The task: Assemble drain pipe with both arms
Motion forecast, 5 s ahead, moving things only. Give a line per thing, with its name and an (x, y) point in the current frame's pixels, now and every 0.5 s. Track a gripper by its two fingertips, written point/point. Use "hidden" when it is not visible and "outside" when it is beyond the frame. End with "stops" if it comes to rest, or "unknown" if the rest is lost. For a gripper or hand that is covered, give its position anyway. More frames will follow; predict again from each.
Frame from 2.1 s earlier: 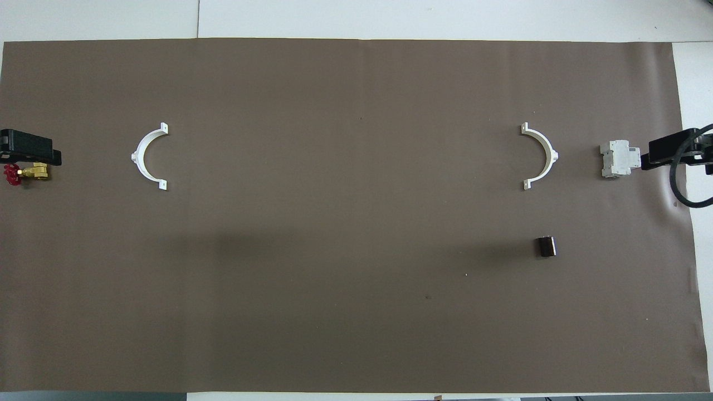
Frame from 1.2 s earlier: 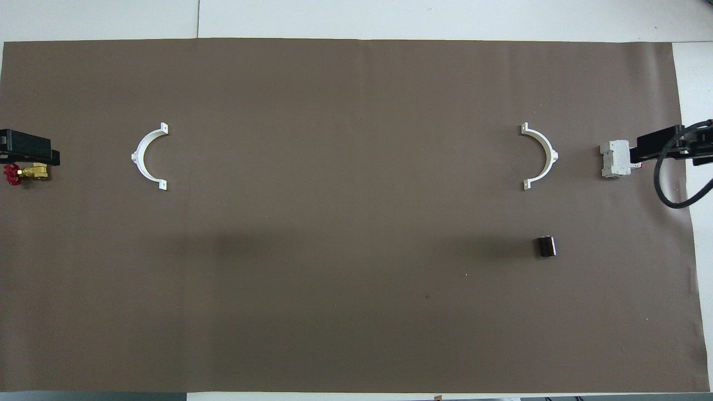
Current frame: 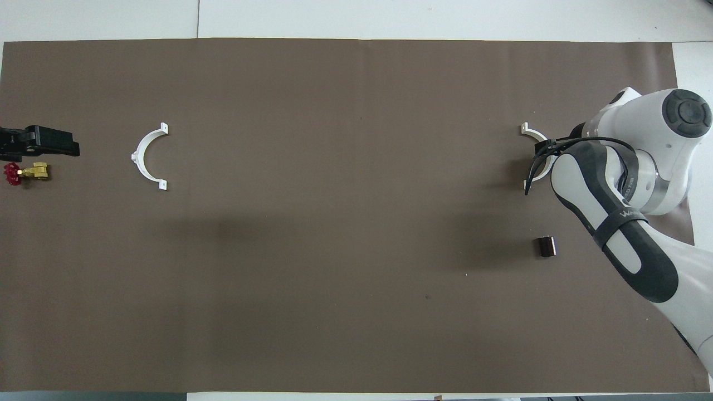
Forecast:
white half-ring pipe clamp: (150, 156) (150, 156) (150, 156) (150, 156) (150, 156) (148, 152) (141, 147) (134, 144) stops
white half-ring pipe clamp: (540, 156) (540, 156) (540, 156) (540, 156) (537, 155) (511, 145) (434, 141) (367, 154) (361, 159) (356, 164) (348, 171)
robot's left gripper: (70, 149)/(14, 155) (123, 140)/(78, 145) (144, 150)/(105, 155) (152, 154)/(115, 159) (144, 156)/(129, 157) (139, 155)/(131, 156) (130, 146)/(121, 147) (120, 146)/(111, 147) stops
robot's right gripper: (571, 148)/(540, 151) (568, 147)/(540, 150) (563, 149)/(541, 151) (559, 149)/(538, 151) (552, 151)/(542, 152) (544, 141)/(536, 143) (444, 136)/(435, 138) (366, 154)/(358, 155) (374, 154)/(366, 156) (371, 157)/(363, 159) (362, 164)/(354, 166)

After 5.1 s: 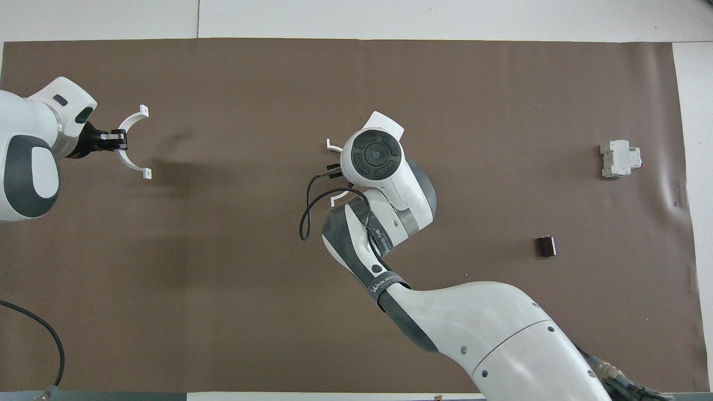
white half-ring pipe clamp: (133, 143) (154, 141) (228, 147) (270, 153) (301, 160) (312, 171) stops
robot's left gripper: (121, 143)/(112, 144) (139, 142)/(130, 142) (214, 150)/(205, 151) (277, 153)/(268, 155) (291, 161)/(283, 162) (301, 174)/(292, 175) stops
robot's right gripper: (361, 164)/(353, 166) (370, 156)/(342, 163) (465, 122)/(419, 127) (640, 129)/(583, 127) (673, 157)/(613, 154) (664, 165)/(606, 162) (665, 163)/(607, 161) stops

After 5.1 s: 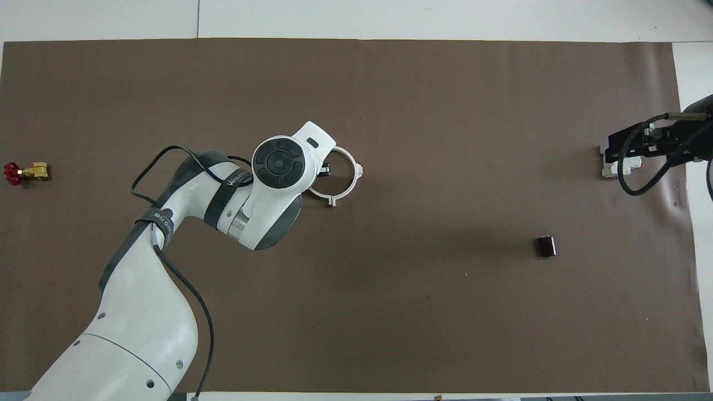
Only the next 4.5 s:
robot's left gripper: (304, 172)/(296, 173) (306, 174)/(295, 175) (318, 170)/(280, 173) (290, 150)/(251, 157) (233, 133)/(193, 141) (165, 127)/(120, 133) (95, 135)/(41, 140) (52, 150)/outside (42, 172)/outside (42, 170)/outside
robot's right gripper: (668, 159)/(610, 156) (668, 159)/(610, 156) (668, 159)/(610, 156) (668, 159)/(609, 156) (669, 159)/(610, 156) (667, 158)/(608, 156) (667, 159)/(608, 157) (676, 168)/(616, 165) (685, 180)/(624, 178) (685, 180)/(624, 177)

